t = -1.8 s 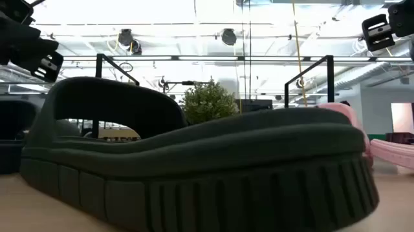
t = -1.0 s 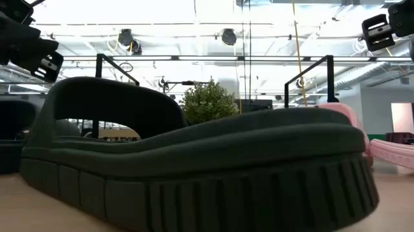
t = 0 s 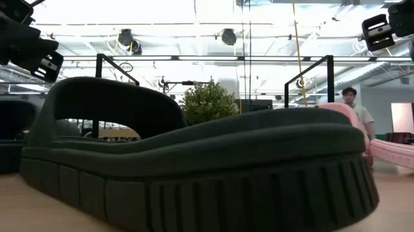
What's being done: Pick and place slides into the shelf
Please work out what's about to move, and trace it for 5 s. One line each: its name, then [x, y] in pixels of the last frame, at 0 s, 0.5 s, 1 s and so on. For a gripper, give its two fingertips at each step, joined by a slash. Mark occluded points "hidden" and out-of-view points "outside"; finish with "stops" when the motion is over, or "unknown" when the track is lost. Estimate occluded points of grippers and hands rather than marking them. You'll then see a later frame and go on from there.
robot's left gripper: [53, 46]/[36, 35] [53, 46]/[36, 35] [55, 46]/[38, 36] [79, 12]/outside outside outside outside outside outside [31, 34]/[19, 25] [23, 36]/[12, 26]
robot's right gripper: outside outside outside outside outside/[319, 15] outside outside outside outside outside outside

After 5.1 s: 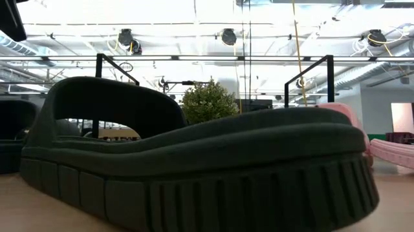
robot's left gripper: [23, 38]/[13, 28] [24, 39]/[14, 29] [27, 42]/[17, 34] [32, 45]/[17, 27] [14, 62]/outside [19, 73]/outside [22, 101]/outside [22, 101]/outside [24, 101]/outside [27, 105]/[16, 110] [12, 109]/[12, 110]

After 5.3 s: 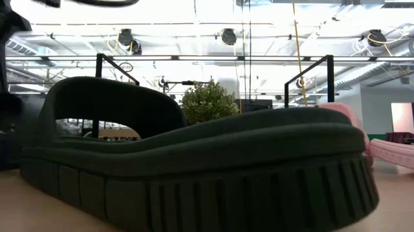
dark green slide sandal: [6, 134] [59, 46] [142, 19] [168, 34] [161, 50] [154, 86] [153, 90] [146, 100] hidden [136, 111] [136, 113]
robot's left gripper: outside outside outside [176, 32]/[176, 32] [167, 47]/[167, 47] [160, 73]/[160, 73] [163, 73]/[163, 73] [156, 84]/[156, 84] [153, 92]/[153, 92] [147, 99]/[147, 99] [149, 100]/[149, 100]

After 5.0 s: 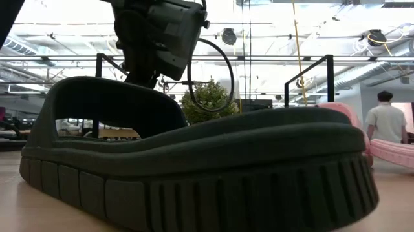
robot's left gripper: [149, 100]/[149, 100] [150, 101]/[150, 101] [147, 104]/[146, 106] [147, 105]/[146, 107] [148, 101]/[144, 110] [154, 86]/[148, 97] [144, 53]/[142, 45] outside [183, 4]/outside [210, 11]/outside outside

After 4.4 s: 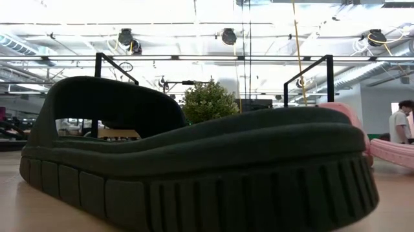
dark green slide sandal: [197, 160] [197, 160] [197, 160] [197, 160] [197, 160] [195, 157] [170, 157] [134, 157] [134, 157] [120, 150] [115, 146]
robot's left gripper: outside outside [154, 52]/[178, 34] [143, 60]/[168, 41] [137, 73]/[161, 55] [114, 93]/[133, 86] [97, 98]/[112, 96] [97, 97]/[112, 98] [101, 98]/[116, 97] [82, 96]/[93, 98] [80, 100]/[91, 105]

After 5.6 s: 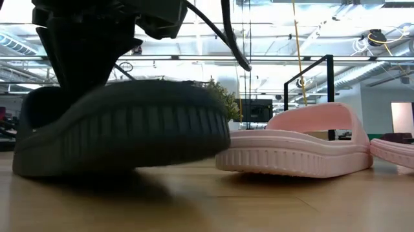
dark green slide sandal: [120, 129] [143, 96] [166, 63] [193, 34] [203, 25] [201, 56] [198, 99] [198, 107] [190, 107] [185, 107] [188, 105]
robot's left gripper: [76, 113]/[80, 117] [75, 105]/[75, 105] [145, 28]/[145, 28] [184, 18]/[184, 18] [203, 25]/[203, 25] [197, 66]/[197, 66] [200, 88]/[200, 88] [199, 94]/[199, 94] [192, 94]/[192, 94] [187, 94]/[187, 94] [188, 99]/[188, 99]

